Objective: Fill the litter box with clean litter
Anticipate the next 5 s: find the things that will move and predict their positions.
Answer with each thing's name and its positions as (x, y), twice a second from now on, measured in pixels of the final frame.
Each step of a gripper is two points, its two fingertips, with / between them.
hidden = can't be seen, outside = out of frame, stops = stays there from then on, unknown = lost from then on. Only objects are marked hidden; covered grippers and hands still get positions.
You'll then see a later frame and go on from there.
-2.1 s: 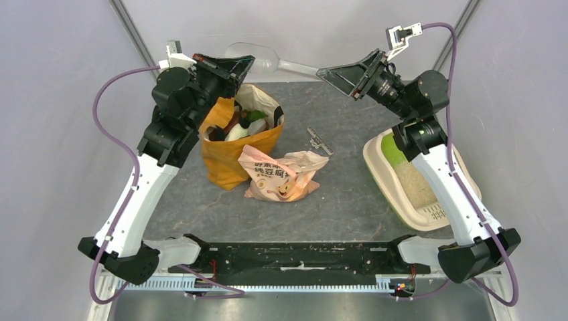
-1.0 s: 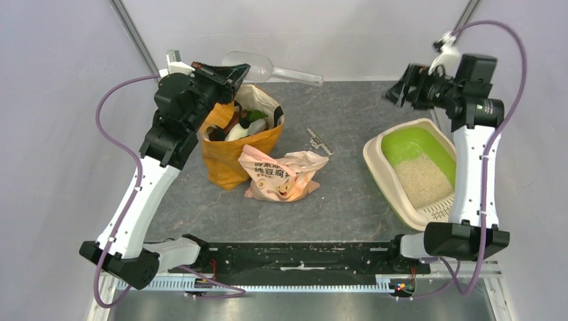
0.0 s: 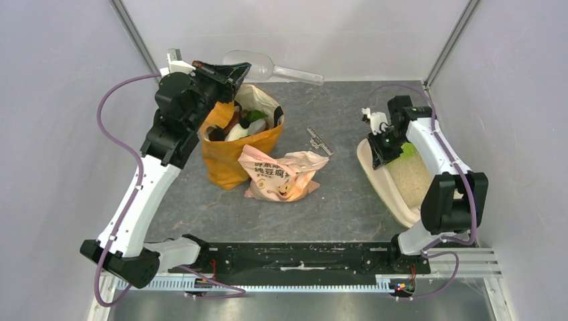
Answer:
clear plastic scoop: (265, 68) (265, 69) (277, 87) (276, 85) (272, 81) (272, 81) (271, 79) (274, 79) (306, 91) (343, 119) (342, 145)
beige and green litter box: (414, 176) (400, 163) stops
robot's left gripper: (248, 65)/(248, 65) (248, 65)/(248, 65) (261, 79)/(261, 79) (260, 76)/(260, 76) (256, 74)/(256, 74) (255, 74)/(255, 74) (256, 74)/(256, 74) (255, 83)/(257, 73) (256, 100)/(270, 98) (264, 139)/(270, 159) (279, 153)/(276, 171)
robot's right gripper: (374, 167)/(377, 166) (351, 151)/(367, 144) (346, 101)/(359, 90) (306, 85)/(312, 87) (306, 88)/(308, 89) (306, 85)/(308, 87) (301, 84)/(302, 85) (302, 84)/(304, 85) (359, 73)/(360, 74) (381, 113)/(383, 114) (365, 140)/(368, 140)

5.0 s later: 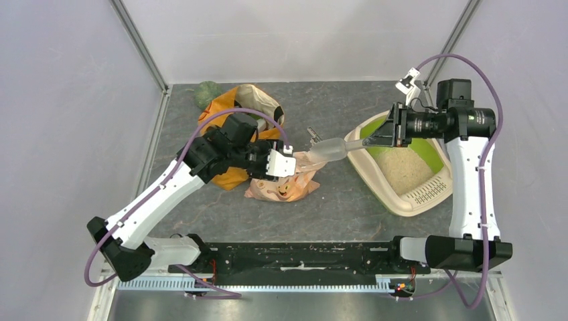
clear plastic scoop: (341, 147) (336, 147) (332, 148) (329, 153) (319, 159) (308, 164) (301, 171) (299, 174) (303, 173) (308, 171) (312, 168)
robot's left gripper: (279, 153)/(276, 170) (280, 155)/(278, 170) (277, 158)/(273, 174) (275, 157)/(273, 168) (273, 161)/(273, 161) (276, 164)/(276, 164) stops
robot's right gripper: (364, 141)/(367, 141) (355, 144)/(358, 144) (351, 137)/(354, 137) (344, 144)/(347, 144) (332, 148)/(336, 147) (317, 157)/(322, 156) (305, 170)/(309, 169) (308, 170)/(311, 171) (324, 164)/(325, 167) (324, 163)/(325, 165) (333, 161)/(334, 164)

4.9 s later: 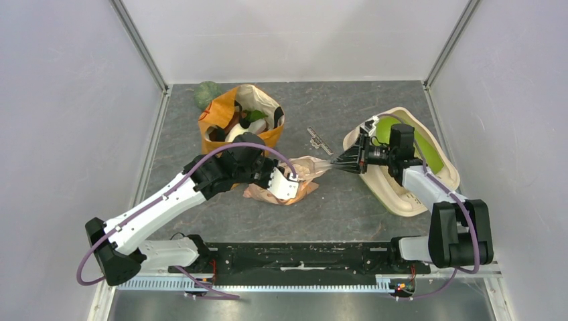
clear plastic scoop: (311, 168) (317, 167) (320, 168) (324, 170) (328, 168) (340, 159) (355, 149) (374, 143) (399, 140) (414, 142) (426, 145)
robot's right gripper: (332, 162)/(332, 165) (338, 163)/(338, 166) (347, 163)/(347, 166) (353, 166)/(352, 170) (358, 164)/(358, 168) (367, 160)/(365, 163) (383, 151)/(381, 155) (404, 147)/(402, 151) (431, 145)/(429, 149) (435, 159)/(437, 163) (431, 152)/(436, 154)

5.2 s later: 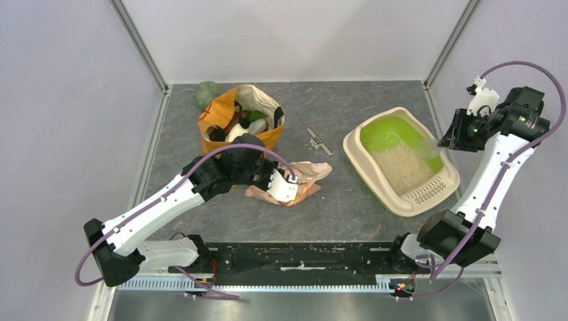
clear plastic scoop: (431, 147) (370, 141) (338, 165) (330, 166) (322, 168) (313, 169) (307, 172) (300, 174) (293, 175) (294, 172) (301, 168)
robot's right gripper: (440, 144)/(446, 144) (391, 139)/(394, 139) (359, 158)/(361, 157) (355, 157)/(358, 155) (337, 163)/(340, 160) (322, 164)/(326, 161) (310, 170)/(314, 167) (310, 172)/(313, 171) (304, 172)/(306, 174) (313, 165)/(313, 168) (317, 160)/(317, 162)

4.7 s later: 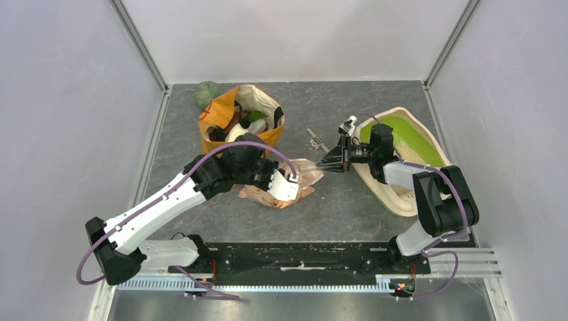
clear plastic scoop: (297, 170) (304, 167) (312, 164) (320, 163) (325, 163) (332, 160) (336, 157) (353, 143) (380, 130) (398, 129) (413, 130)
robot's right gripper: (315, 164)/(315, 167) (321, 158)/(320, 161) (333, 158)/(333, 161) (346, 157)/(345, 160) (353, 158)/(351, 161) (361, 156)/(359, 159) (365, 155)/(363, 158) (380, 144)/(378, 147) (409, 134)/(407, 138) (432, 135)/(429, 139) (439, 140)/(437, 144)

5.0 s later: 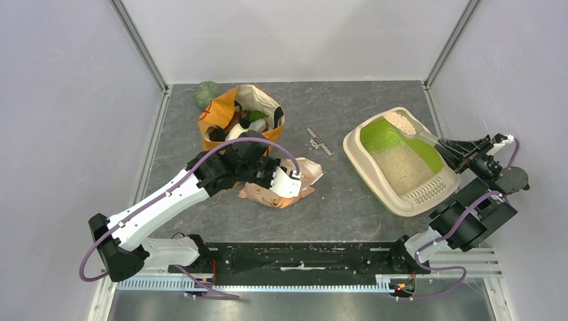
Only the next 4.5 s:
clear plastic scoop: (413, 130) (411, 130) (409, 130) (412, 125) (422, 107) (430, 91) (429, 86) (433, 101) (439, 123) (440, 124)
robot's right gripper: (439, 140)/(437, 144) (440, 141)/(437, 144) (439, 143)/(437, 147) (439, 135)/(436, 138) (452, 115)/(449, 118) (460, 101)/(457, 104) (459, 95)/(455, 99) (460, 117)/(457, 121) (468, 138)/(466, 141) (469, 138)/(466, 142)

